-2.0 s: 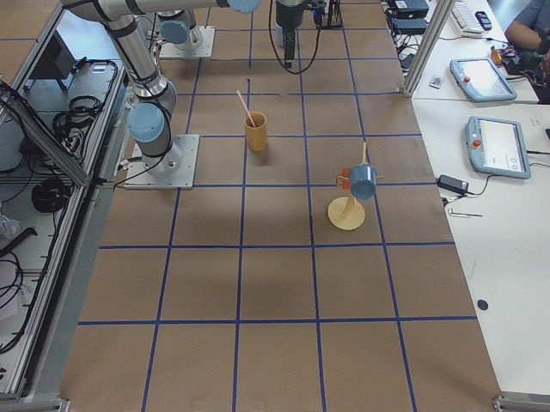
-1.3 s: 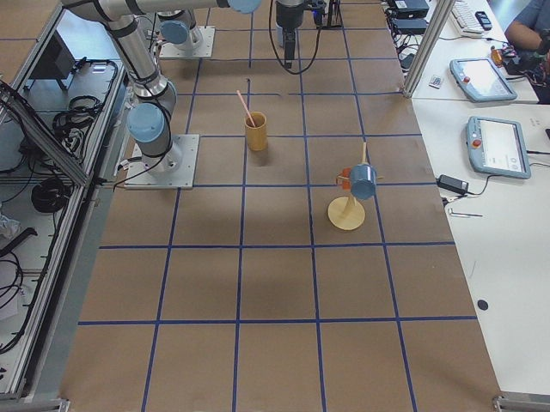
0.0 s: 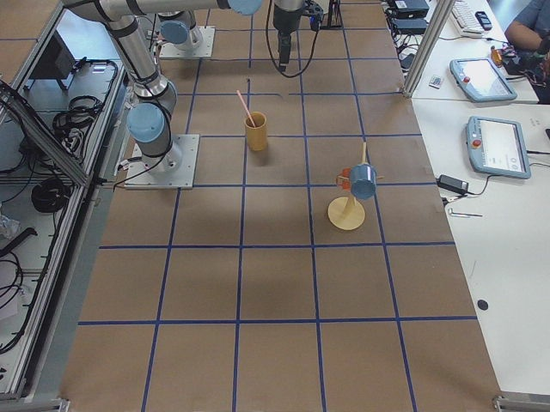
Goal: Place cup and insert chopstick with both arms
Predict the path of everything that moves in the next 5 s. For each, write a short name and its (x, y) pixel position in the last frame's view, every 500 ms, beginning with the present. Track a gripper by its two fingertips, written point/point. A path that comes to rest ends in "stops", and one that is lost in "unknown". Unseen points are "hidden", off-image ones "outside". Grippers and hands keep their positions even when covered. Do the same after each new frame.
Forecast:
pink chopstick: (249, 115) (249, 115) (249, 115) (249, 115) (249, 115) (249, 115) (249, 115) (251, 115) (255, 114) (259, 110) (265, 96)
light blue cup: (284, 33) hidden hidden (284, 33) (285, 32) (287, 31) (294, 33) (300, 47) (304, 67) (307, 80) (310, 81)
left gripper: (282, 72)/(282, 68) (271, 86)/(271, 81) (260, 100)/(261, 95) (243, 107)/(244, 101) (237, 108)/(238, 103) (238, 106)/(239, 102) (239, 105)/(239, 102) (240, 102)/(240, 99) (243, 97)/(243, 94) (246, 90)/(246, 87) (251, 76)/(251, 74)
right gripper: outside outside outside (284, 25)/(284, 21) (285, 24)/(285, 20) (287, 22)/(287, 18) (294, 25)/(294, 22) (299, 39)/(299, 35) (303, 59)/(303, 55) (306, 70)/(306, 66) (308, 66)/(308, 61)

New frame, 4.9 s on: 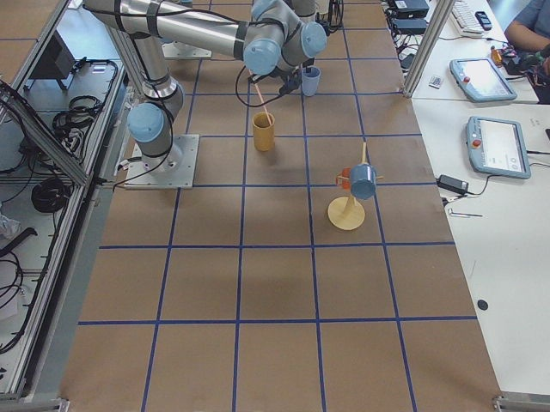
pink chopstick: (263, 100) (271, 80) (291, 64) (306, 57) hidden hidden hidden hidden hidden hidden (309, 76)
left gripper: (249, 81)/(249, 78) (258, 60)/(258, 57) (280, 46)/(280, 44) (300, 46)/(300, 43) (308, 54)/(308, 52) (311, 61)/(311, 58) (311, 67)/(311, 63) (309, 66)/(309, 61) (306, 65)/(306, 60) (304, 72)/(304, 67) (303, 77)/(303, 72)

